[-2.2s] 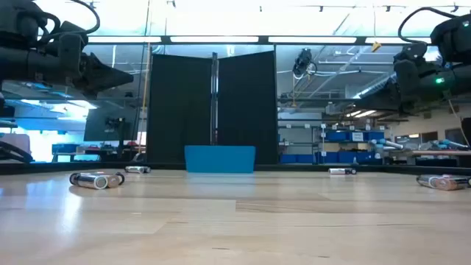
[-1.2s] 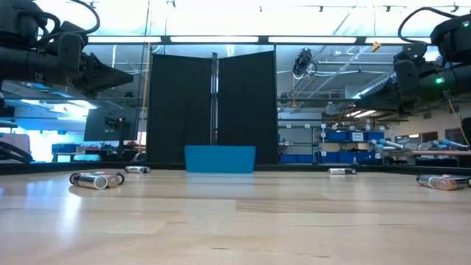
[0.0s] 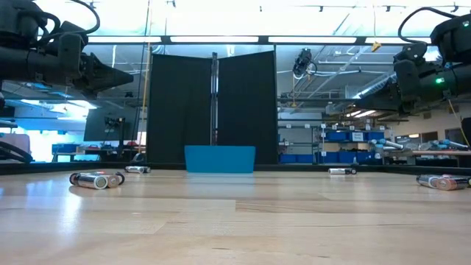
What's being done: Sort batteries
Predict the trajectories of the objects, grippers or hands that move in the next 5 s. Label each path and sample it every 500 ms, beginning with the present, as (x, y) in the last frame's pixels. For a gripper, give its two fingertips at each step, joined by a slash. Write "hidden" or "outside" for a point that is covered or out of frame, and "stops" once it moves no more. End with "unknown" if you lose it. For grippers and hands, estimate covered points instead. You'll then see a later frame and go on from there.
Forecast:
black and copper battery: (115, 177) (115, 177) (115, 177) (115, 177) (115, 177) (115, 177) (115, 177) (115, 177) (115, 177) (116, 177) (126, 177)
robot's left gripper: (133, 79)/(133, 79) (133, 75)/(133, 74) (130, 53)/(129, 52) (134, 44)/(133, 43) (140, 54)/(140, 53) (145, 62)/(144, 61) (148, 86)/(147, 85) (140, 97)/(139, 96) (117, 141)/(113, 139) (126, 165)/(108, 164) (137, 170)/(119, 172)
robot's right gripper: (355, 105)/(355, 106) (355, 105)/(355, 106) (355, 105)/(355, 106) (355, 105)/(355, 106) (355, 105)/(355, 106) (355, 105)/(355, 106) (354, 102)/(354, 103) (352, 72)/(353, 73) (352, 70)/(352, 71) (350, 74)/(350, 76) (350, 75)/(350, 78)

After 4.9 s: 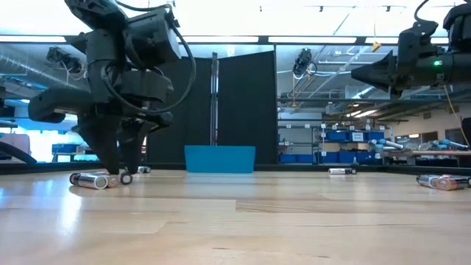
black and copper battery: (123, 177) (135, 177) (151, 167) (191, 129) (217, 97) hidden hidden hidden hidden hidden hidden
robot's left gripper: (133, 171)/(116, 173) (143, 181)/(124, 184) (140, 184)/(135, 184) (201, 114)/(201, 114) (216, 113)/(216, 113) (218, 148)/(218, 148) (220, 161)/(220, 161) (219, 154)/(221, 154) (226, 135)/(226, 135) (228, 98)/(228, 98) (209, 65)/(209, 65)
robot's right gripper: (350, 74)/(350, 77) (350, 77)/(350, 79) (349, 78)/(350, 81) (349, 78)/(350, 80) (349, 83)/(349, 85) (347, 89)/(348, 90) (347, 91)/(348, 93) (347, 90)/(347, 92) (347, 90)/(347, 91) (340, 88)/(340, 88) (339, 89)/(340, 90)

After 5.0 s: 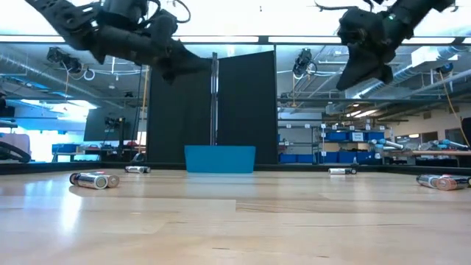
silver battery: (432, 181) (432, 181) (432, 181) (432, 181) (432, 181) (423, 181) (415, 181) (362, 114) hidden hidden hidden
robot's left gripper: (209, 65)/(209, 65) (204, 70)/(204, 70) (205, 69)/(205, 69) (205, 70)/(205, 70) (205, 70)/(205, 69) (205, 70)/(205, 69) (205, 72)/(205, 72) stops
robot's right gripper: (339, 89)/(340, 90) (383, 116)/(387, 118) (410, 150)/(424, 149) (410, 160)/(426, 158) (420, 169)/(435, 166) (417, 188)/(432, 187) (413, 184)/(417, 183) (367, 109)/(370, 111) outside outside outside

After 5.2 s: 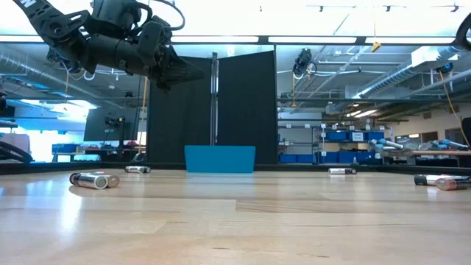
robot's right gripper: outside outside outside (426, 78)/(426, 78) (333, 115)/(332, 115) (339, 139)/(336, 138) (342, 160)/(338, 158) (341, 166)/(338, 165) (347, 165)/(343, 164) (345, 166)/(341, 165) (343, 166)/(339, 166)

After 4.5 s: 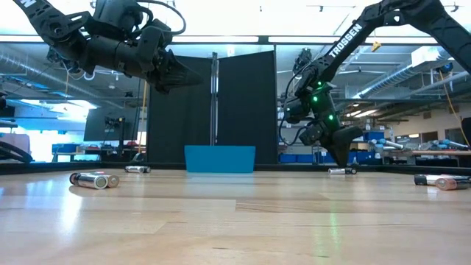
dark battery: (350, 171) (350, 171) (350, 171) (350, 171) (350, 171) (350, 171) (350, 171) (350, 171) (350, 171) (369, 171) (393, 172)
robot's right gripper: (345, 166)/(341, 165) (343, 166)/(339, 166) (347, 165)/(343, 164) (335, 152)/(332, 152) (339, 158)/(338, 158) (340, 158)/(336, 158) (339, 160)/(334, 159) (341, 165)/(335, 164) (341, 166)/(335, 165) (346, 172)/(340, 171) (344, 171)/(342, 171)

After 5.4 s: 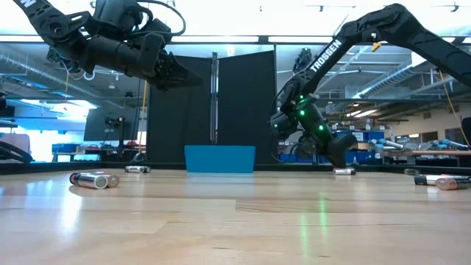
red-tipped battery: (341, 169) (314, 146) (253, 94) (235, 54) (233, 35) (233, 32) (233, 29) (231, 27) (229, 25) hidden (44, 12)
robot's left gripper: (203, 81)/(203, 81) (203, 81)/(203, 80) (202, 56)/(202, 56) (205, 54)/(204, 50) (215, 44)/(213, 35) (232, 37)/(230, 26) (239, 35)/(237, 25) (237, 36)/(237, 33) (216, 21)/(215, 18) (121, 18)/(116, 12) outside
robot's right gripper: (343, 169)/(341, 169) (308, 146)/(307, 145) (250, 91)/(251, 92) (237, 38)/(237, 40) (235, 30)/(235, 33) (235, 27)/(235, 30) (235, 26)/(234, 28) (234, 27)/(234, 32) (262, 1)/(263, 10) (271, 46)/(271, 47) (265, 79)/(265, 79)

